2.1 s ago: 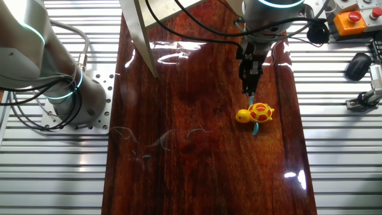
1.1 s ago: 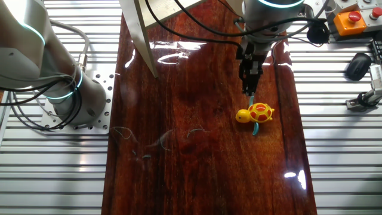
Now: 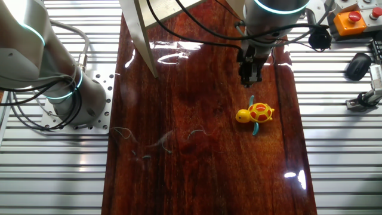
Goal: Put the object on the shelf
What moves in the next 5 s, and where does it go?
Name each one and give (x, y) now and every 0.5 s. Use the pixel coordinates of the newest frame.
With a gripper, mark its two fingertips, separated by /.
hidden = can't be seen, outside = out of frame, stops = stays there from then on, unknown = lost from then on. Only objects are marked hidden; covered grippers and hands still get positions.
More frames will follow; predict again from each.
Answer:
black two-finger gripper: (249, 87)/(247, 83) (251, 83)/(246, 76) (251, 83)/(246, 75) (251, 83)/(246, 75) (251, 83)/(246, 75) (252, 84)/(246, 76) (257, 91)/(251, 81) (265, 101)/(258, 90) (269, 106)/(262, 94) (268, 109)/(262, 98) (267, 122)/(262, 109)

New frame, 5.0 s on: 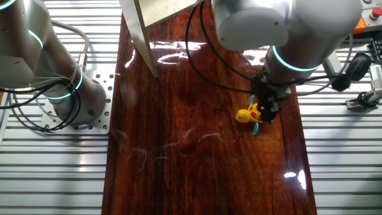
black two-finger gripper: (267, 122)/(262, 109) (265, 124)/(260, 110) (260, 126)/(256, 111) (256, 127)/(252, 112) (255, 130)/(251, 114) (252, 131)/(248, 115) (249, 131)/(246, 115) (250, 128)/(247, 113) (250, 125)/(248, 111) (251, 123)/(248, 109) (251, 121)/(248, 107)

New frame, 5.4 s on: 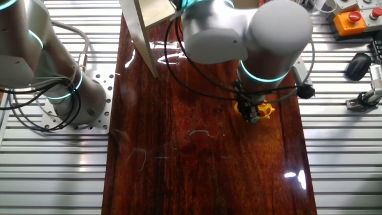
yellow toy turtle: (255, 109) (256, 102) (259, 100) (259, 99) (254, 80) (250, 64) (251, 61) (245, 37) (245, 30) (244, 21) (241, 9)
black two-finger gripper: (251, 119)/(248, 106) (252, 112)/(248, 99) (256, 110)/(252, 96) (257, 110)/(252, 95) (252, 91)/(247, 76) (248, 76)/(244, 60) (249, 72)/(244, 57) (243, 49)/(239, 32) (244, 43)/(239, 26) (245, 33)/(239, 17) (241, 20)/(235, 4)

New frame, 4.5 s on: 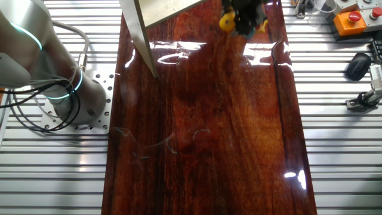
yellow toy turtle: (244, 21) (241, 9) (239, 5) (236, 1) hidden hidden hidden hidden hidden hidden hidden
black two-finger gripper: (245, 33)/(239, 17) (241, 20)/(235, 4) (240, 15)/(234, 2) (238, 8)/(232, 0) outside outside outside outside outside outside outside

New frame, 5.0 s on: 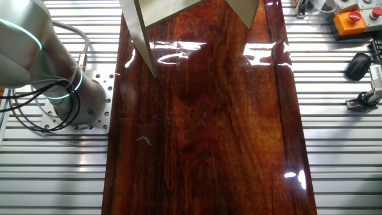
black two-finger gripper: outside outside outside outside outside outside outside (226, 20)/(215, 13) (233, 38)/(221, 30) (239, 57)/(228, 48) (250, 74)/(238, 64)

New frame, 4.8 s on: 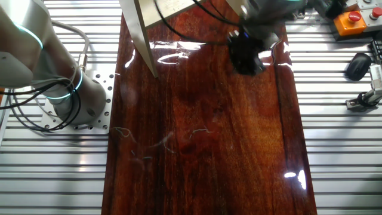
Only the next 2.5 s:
black two-finger gripper: (250, 74)/(239, 64) (249, 74)/(238, 64) (228, 57)/(218, 48) (248, 85)/(238, 75) (250, 91)/(239, 81) (252, 94)/(241, 84)

